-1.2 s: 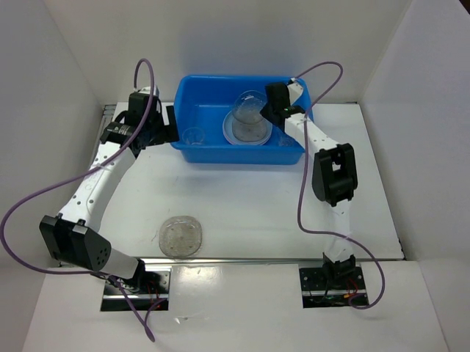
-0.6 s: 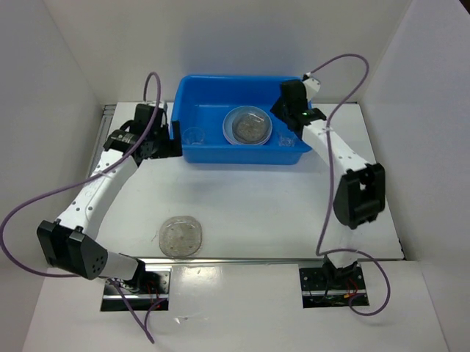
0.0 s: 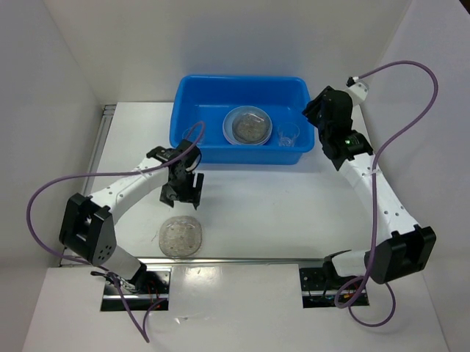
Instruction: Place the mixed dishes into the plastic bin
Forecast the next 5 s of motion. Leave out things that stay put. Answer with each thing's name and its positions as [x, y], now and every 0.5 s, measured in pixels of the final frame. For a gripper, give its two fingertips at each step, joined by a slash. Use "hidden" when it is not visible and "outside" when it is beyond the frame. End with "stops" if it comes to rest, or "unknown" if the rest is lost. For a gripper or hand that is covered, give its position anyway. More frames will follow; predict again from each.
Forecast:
clear glass plate: [180, 236] [180, 236] [178, 238] [177, 235] [185, 205] [206, 146] [223, 105] [246, 122] [250, 126] stops
robot's left gripper: [174, 206]/[196, 208] [195, 227]/[210, 227] [198, 232]/[202, 232] [194, 237]/[194, 237] [205, 195]/[205, 195] [236, 134]/[236, 134] [241, 109]/[241, 109] [254, 122]/[254, 122] [254, 109]/[275, 113] [191, 118]/[218, 116] unknown
robot's right gripper: [310, 103]/[319, 110] [311, 112]/[320, 118] [312, 118]/[321, 124] [311, 126]/[320, 132] [310, 130]/[319, 137] [312, 128]/[321, 134] [308, 128]/[317, 134] [301, 132]/[309, 138] [300, 133]/[308, 139] [313, 132]/[325, 139] unknown

